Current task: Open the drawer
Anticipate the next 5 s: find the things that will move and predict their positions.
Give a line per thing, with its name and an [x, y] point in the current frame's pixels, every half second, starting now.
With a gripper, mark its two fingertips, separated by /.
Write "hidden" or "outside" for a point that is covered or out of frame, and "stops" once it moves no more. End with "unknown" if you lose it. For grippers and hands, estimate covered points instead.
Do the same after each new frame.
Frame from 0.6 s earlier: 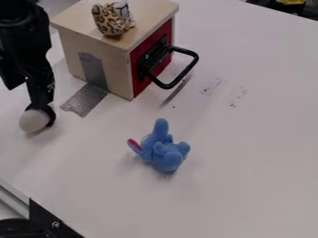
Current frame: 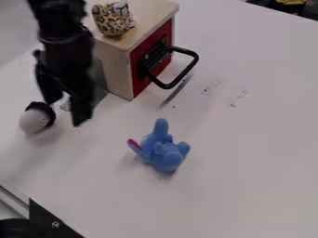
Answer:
red-fronted wooden drawer: [138, 51] [138, 51] [138, 51] [138, 51] [138, 51] [138, 51] [138, 51] [158, 60] [172, 67] [176, 68] [180, 70]
black robot gripper: [51, 102]/[79, 125] [100, 90]/[127, 111] [149, 77]/[176, 97] [187, 69]/[213, 87] [181, 77]/[206, 94] [174, 84]/[199, 100] [168, 92]/[192, 107] [198, 103]/[212, 112] [216, 101]/[229, 109] [217, 80]/[242, 92] [218, 60]/[254, 76]

